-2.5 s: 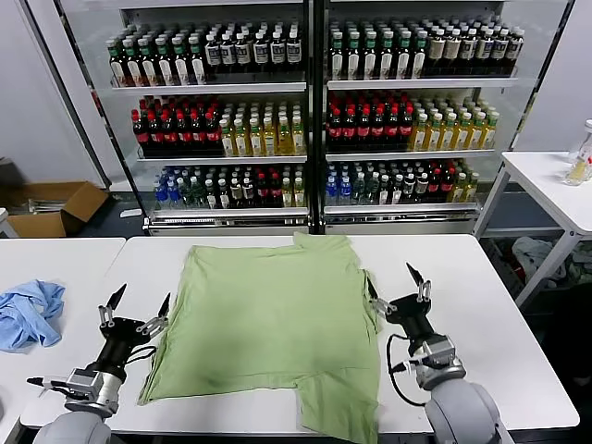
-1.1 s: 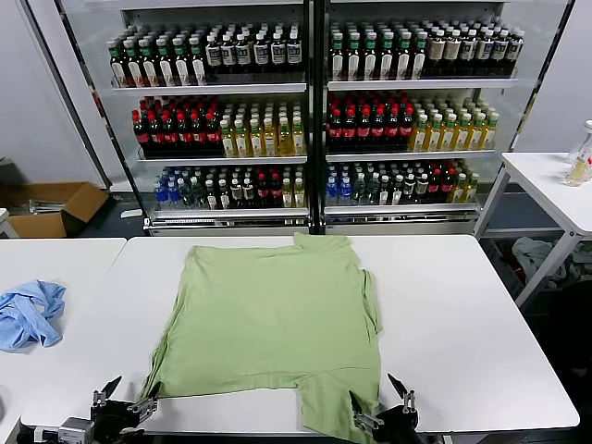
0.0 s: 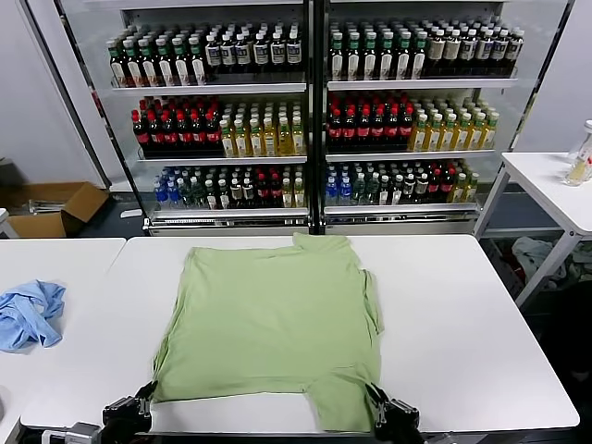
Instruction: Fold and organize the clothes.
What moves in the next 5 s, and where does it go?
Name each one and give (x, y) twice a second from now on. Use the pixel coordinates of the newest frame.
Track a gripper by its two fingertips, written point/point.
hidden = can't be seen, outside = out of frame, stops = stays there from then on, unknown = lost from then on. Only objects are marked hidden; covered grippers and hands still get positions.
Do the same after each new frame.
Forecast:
green polo shirt: (276, 327) (279, 336) (282, 327) (285, 314) (284, 313) (284, 311) (283, 309) (283, 309) (284, 313) (288, 326) (293, 340)
robot's left gripper: (154, 379)/(157, 379) (155, 396)/(157, 396) (153, 381)/(155, 381) (173, 333)/(175, 333) (176, 313)/(178, 313) (165, 315)/(184, 317) (157, 339)/(192, 342) (171, 348)/(186, 349) (178, 352)/(181, 352) (179, 366)/(181, 366) (171, 376)/(181, 379)
robot's right gripper: (375, 383)/(372, 384) (387, 401)/(384, 403) (385, 376)/(382, 378) (382, 336)/(380, 337) (373, 322)/(370, 323) (390, 322)/(368, 329) (395, 345)/(362, 354) (386, 351)/(374, 354) (389, 351)/(387, 352) (403, 364)/(400, 364) (415, 366)/(404, 369)

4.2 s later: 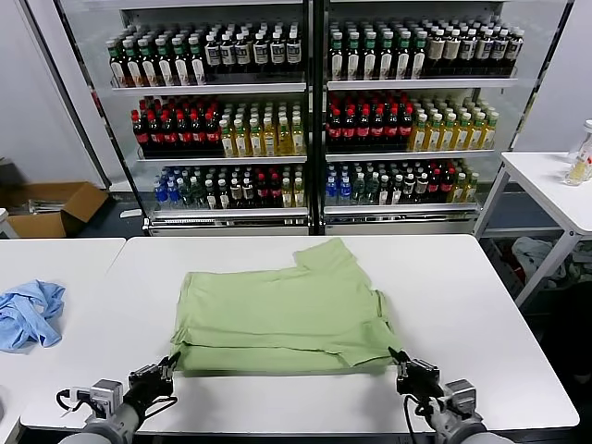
green polo shirt: (285, 315) (290, 333) (293, 342) (293, 344) (293, 344) (293, 344) (292, 344) (289, 341) (288, 341) (287, 345) (285, 353)
robot's left gripper: (178, 352)/(180, 353) (180, 377)/(182, 378) (161, 362)/(181, 367) (158, 317)/(197, 325) (162, 293)/(196, 298) (170, 287)/(201, 290) (176, 289)/(202, 291) (189, 292)/(198, 293) (185, 288)/(187, 288) (185, 296)/(187, 296) (181, 314)/(182, 315)
robot's right gripper: (396, 353)/(394, 353) (404, 372)/(401, 373) (426, 350)/(405, 356) (422, 301)/(384, 309) (384, 263)/(352, 269) (365, 252)/(336, 256) (354, 257)/(328, 261) (345, 260)/(335, 261) (349, 259)/(347, 259) (367, 275)/(364, 275) (371, 296)/(369, 296)

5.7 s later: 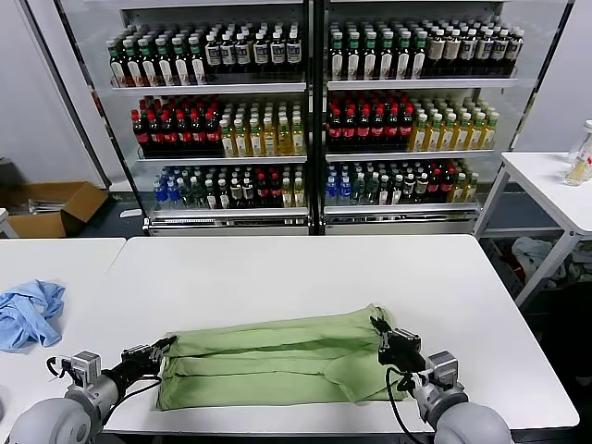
green polo shirt: (282, 361) (282, 362) (282, 362) (282, 362) (263, 361) (230, 359) (233, 356) (252, 356) stops
robot's left gripper: (176, 336)/(177, 336) (168, 333)/(182, 337) (157, 344)/(193, 345) (165, 354)/(187, 352) (172, 350)/(175, 349) (95, 323)/(98, 323) (186, 318)/(189, 318) (258, 321)/(260, 321) (265, 308)/(284, 306) (189, 326)/(226, 327) (184, 347)/(209, 348)
robot's right gripper: (373, 323)/(371, 324) (384, 328)/(371, 333) (406, 325)/(369, 337) (408, 327)/(369, 339) (408, 325)/(369, 338) (410, 320)/(370, 332) (416, 320)/(377, 333) (417, 319)/(377, 331) (411, 317)/(371, 329) stops

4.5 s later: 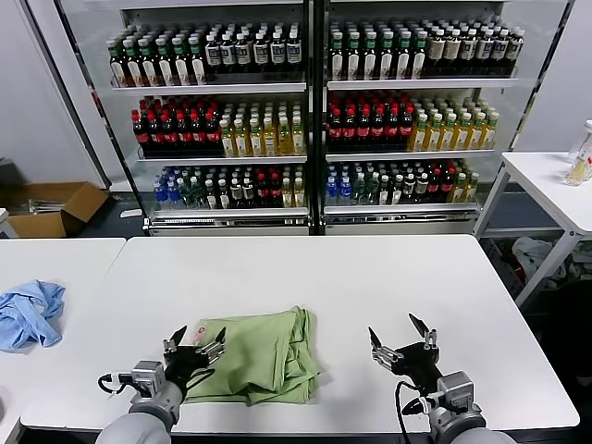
green polo shirt: (252, 358) (252, 358) (239, 358) (167, 343) (177, 334) (239, 329) (262, 324) (213, 315) (149, 306) (131, 305) (181, 316)
robot's left gripper: (189, 326)/(226, 327) (184, 347)/(209, 348) (196, 348)/(199, 348) (117, 308)/(119, 308) (187, 301)/(189, 300) (282, 307)/(284, 307) (304, 295)/(305, 295) (226, 283)/(228, 283) (103, 265)/(106, 265) (170, 294)/(172, 295) (247, 296)/(249, 296)
robot's right gripper: (409, 319)/(370, 331) (408, 319)/(369, 331) (408, 319)/(369, 331) (408, 315)/(368, 327) (414, 315)/(374, 327) (420, 313)/(380, 324) (424, 309)/(383, 321) (421, 307)/(381, 319) (420, 307)/(380, 318) (421, 310)/(381, 322) (423, 311)/(383, 322)

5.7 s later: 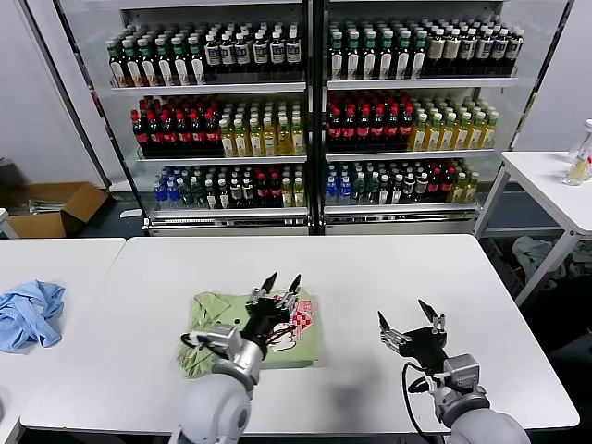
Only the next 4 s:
green polo shirt: (251, 331) (251, 331) (255, 331) (277, 329) (299, 327) (317, 326) (321, 328) stops
robot's left gripper: (279, 274)/(299, 275) (194, 275)/(235, 281) (168, 287)/(211, 293) (167, 288)/(209, 296) (171, 285)/(213, 293) (178, 282)/(219, 292) (180, 275)/(221, 285) (185, 267)/(225, 279) (189, 265)/(228, 277)
robot's right gripper: (418, 304)/(378, 315) (353, 318)/(319, 326) (320, 323)/(293, 329) (303, 324)/(297, 325) (336, 310)/(333, 311) (380, 303)/(370, 306) (414, 285)/(382, 294) (442, 270)/(404, 280) (451, 267)/(414, 277)

